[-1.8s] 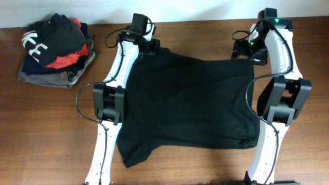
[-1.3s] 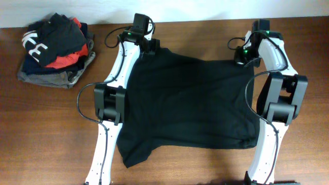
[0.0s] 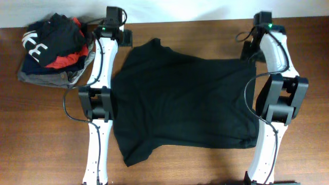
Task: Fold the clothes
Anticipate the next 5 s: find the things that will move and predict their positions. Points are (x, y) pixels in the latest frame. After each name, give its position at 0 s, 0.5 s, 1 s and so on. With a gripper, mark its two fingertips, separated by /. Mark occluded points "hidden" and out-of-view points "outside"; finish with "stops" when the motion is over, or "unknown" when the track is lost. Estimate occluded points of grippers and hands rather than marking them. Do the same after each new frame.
robot's left gripper: (113, 38)/(129, 38) (126, 32)/(142, 33) (130, 43)/(145, 44) (135, 46)/(140, 46) (137, 47)/(137, 47) (137, 47)/(137, 47) (137, 47)/(137, 47) (137, 46)/(137, 46) (138, 46)/(138, 46) (140, 46)/(140, 46) (138, 48)/(138, 48)
robot's right gripper: (246, 56)/(260, 59) (244, 48)/(267, 52) (252, 53)/(275, 59) (256, 54)/(279, 61) (252, 64)/(273, 69) (245, 60)/(264, 65) (242, 60)/(260, 64) (246, 63)/(254, 64) (249, 63)/(252, 64) (251, 64)/(251, 64) (252, 70)/(252, 70)

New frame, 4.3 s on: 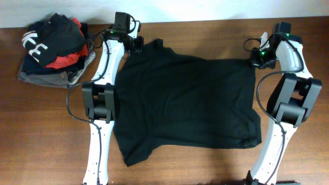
black t-shirt: (180, 101) (180, 102) (180, 103) (179, 105) (179, 109) (179, 111) (179, 112) stops
robot's left gripper: (140, 46)/(140, 46) (139, 45)/(139, 45) (129, 51)/(129, 51) (121, 55)/(121, 55) (121, 68)/(121, 68) (119, 70)/(119, 70) (118, 87)/(118, 87) (103, 89)/(121, 87) (109, 83)/(127, 81) (131, 74)/(147, 76) (127, 73)/(141, 75)
robot's right gripper: (251, 65)/(251, 65) (251, 67)/(251, 67) (256, 65)/(256, 65) (262, 69)/(262, 69) (261, 77)/(261, 77) (263, 82)/(263, 82) (265, 85)/(265, 85) (259, 85)/(274, 92) (257, 83)/(276, 91) (246, 81)/(266, 87) (245, 80)/(265, 86)

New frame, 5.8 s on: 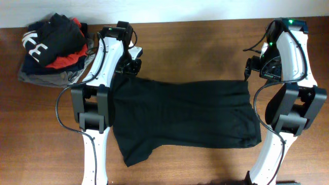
robot's left gripper: (133, 77)/(133, 77) (130, 85)/(130, 85) (128, 89)/(131, 89) (128, 108)/(130, 108) (121, 110)/(127, 111) (117, 92)/(137, 94) (121, 94)/(136, 95) (126, 94)/(137, 95) (130, 103)/(130, 103) (121, 117)/(128, 117) (130, 98)/(138, 99)
robot's right gripper: (245, 81)/(264, 86) (246, 82)/(262, 88) (244, 73)/(262, 79) (224, 73)/(242, 76) (218, 73)/(238, 75) (215, 71)/(234, 74) stops

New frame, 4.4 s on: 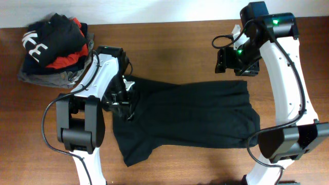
robot's left gripper: (122, 116)/(129, 116) (127, 102)/(135, 102) (133, 92)/(148, 95) (143, 91)/(156, 95) (148, 99)/(149, 99) (157, 109)/(157, 109) (152, 105)/(166, 110) (123, 93)/(147, 95) (104, 84)/(114, 84) (133, 93)/(133, 93) (136, 102)/(136, 102)
robot's right gripper: (216, 71)/(235, 73) (215, 71)/(234, 74) (215, 70)/(234, 73) (215, 70)/(234, 73) (214, 70)/(234, 72) (214, 70)/(234, 72) (221, 68)/(240, 71) (232, 71)/(250, 76) (257, 72)/(261, 73) (233, 80)/(233, 80) (228, 90)/(228, 91)

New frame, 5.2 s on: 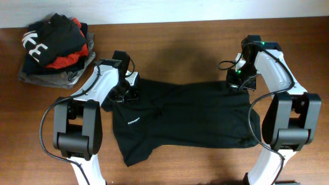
robot's left gripper: (136, 103)/(136, 103) (136, 103)/(136, 103) (135, 103)/(135, 103) (118, 106)/(118, 106) (101, 95)/(102, 95) (80, 111)/(105, 106) (89, 144)/(114, 134) (107, 168)/(125, 154) (111, 165)/(127, 152) (115, 168)/(133, 158) (119, 164)/(133, 155)
robot's right gripper: (230, 92)/(230, 92) (231, 89)/(231, 89) (231, 100)/(231, 100) (249, 108)/(249, 108) (259, 106)/(259, 106) (260, 103)/(288, 116) (250, 119)/(276, 134) (245, 123)/(268, 140) (245, 118)/(267, 136) stops

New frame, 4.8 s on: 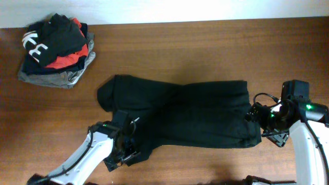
black t-shirt: (179, 115) (179, 115) (179, 115) (179, 115) (179, 115) (179, 115) (179, 114) (178, 109) (177, 104) (176, 102) (175, 101)
robot's left gripper: (117, 166)/(134, 155) (122, 162)/(130, 157) (127, 159)/(127, 159) (127, 159)/(127, 159) (127, 159)/(127, 159) (126, 161)/(126, 161) (126, 148)/(126, 148) (128, 119)/(128, 119) (124, 98)/(124, 98) (122, 94)/(122, 94) (122, 93)/(122, 93)
robot's right gripper: (245, 118)/(267, 135) (248, 120)/(264, 133) (244, 131)/(258, 144) (240, 138)/(250, 151) (239, 139)/(247, 150) (243, 142)/(243, 143) (245, 145)/(245, 145) (249, 131)/(249, 131) (250, 122)/(250, 122) (248, 112)/(248, 112) (242, 100)/(243, 102)

